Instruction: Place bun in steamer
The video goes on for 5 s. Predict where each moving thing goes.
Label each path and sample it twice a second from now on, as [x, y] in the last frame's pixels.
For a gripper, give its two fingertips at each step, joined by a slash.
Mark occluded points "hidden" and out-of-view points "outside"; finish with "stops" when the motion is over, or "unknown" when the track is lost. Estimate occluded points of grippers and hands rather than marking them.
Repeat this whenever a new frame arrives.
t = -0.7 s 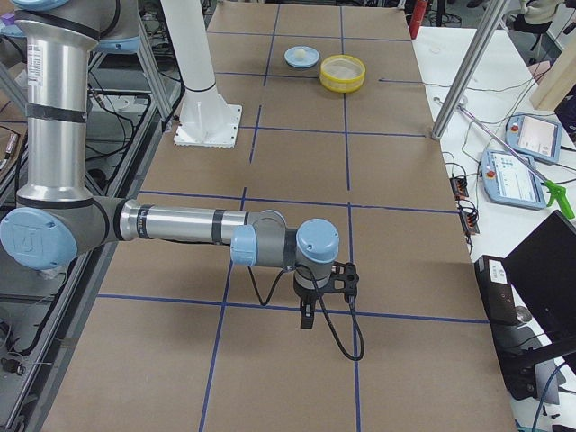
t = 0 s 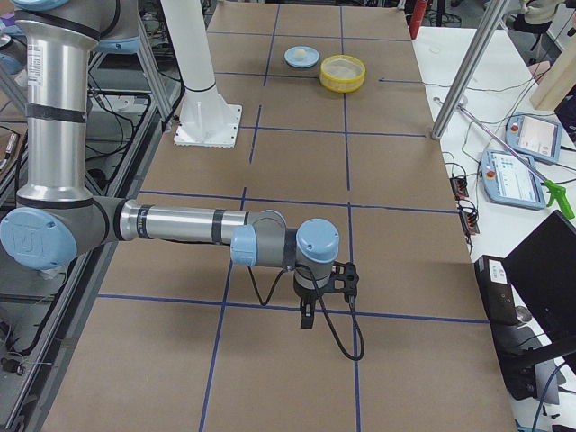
white bun: [300, 54] [300, 54] [300, 54] [300, 54] [300, 54] [300, 54] [300, 54] [303, 50] [318, 54] [334, 59] [343, 63]
right gripper: outside outside [313, 33]/[314, 29] [307, 45]/[308, 40] [301, 56]/[302, 51] [300, 57]/[301, 52] [300, 57]/[300, 53] [303, 52]/[303, 49] [318, 57]/[318, 53] [333, 62]/[334, 58] [342, 66]/[343, 62]

